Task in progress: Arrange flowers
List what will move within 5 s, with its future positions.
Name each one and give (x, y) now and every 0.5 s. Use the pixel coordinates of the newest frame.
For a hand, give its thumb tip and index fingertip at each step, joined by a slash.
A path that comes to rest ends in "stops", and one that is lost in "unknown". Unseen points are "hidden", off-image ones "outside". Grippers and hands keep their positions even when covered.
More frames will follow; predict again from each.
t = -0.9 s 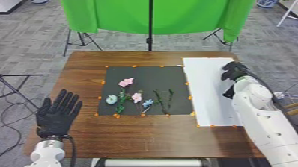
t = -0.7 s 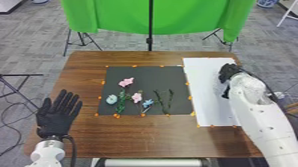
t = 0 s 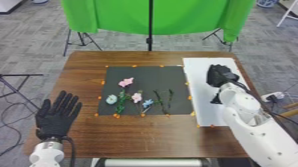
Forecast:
gray-blue flower: hidden (224, 68) (224, 68) hidden hidden hidden hidden hidden hidden (179, 103) (179, 103)
left robot hand: (47, 100)/(63, 92) (49, 98)/(65, 90) (49, 99)/(66, 91) (50, 98)/(66, 90) (50, 97)/(67, 88) (53, 95)/(69, 87) (55, 94)/(71, 85) (53, 95)/(70, 87) (53, 96)/(70, 88) (53, 97)/(69, 89) (51, 90)/(68, 82)
right robot hand: (210, 84)/(208, 81) (165, 83)/(162, 79) (162, 94)/(159, 89) (183, 87)/(180, 80) (203, 80)/(201, 71) (217, 75)/(214, 68) (216, 76)/(213, 72) (195, 80)/(193, 76) (181, 97)/(178, 91) (179, 98)/(177, 88) (208, 71)/(207, 57)

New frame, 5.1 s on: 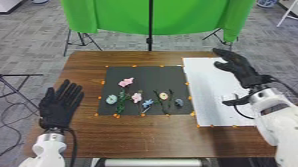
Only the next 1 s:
left robot hand: (51, 89)/(67, 80) (40, 83)/(58, 74) (38, 82)/(55, 72)
right robot hand: (215, 64)/(214, 50) (212, 69)/(217, 59) (211, 75)/(216, 66)

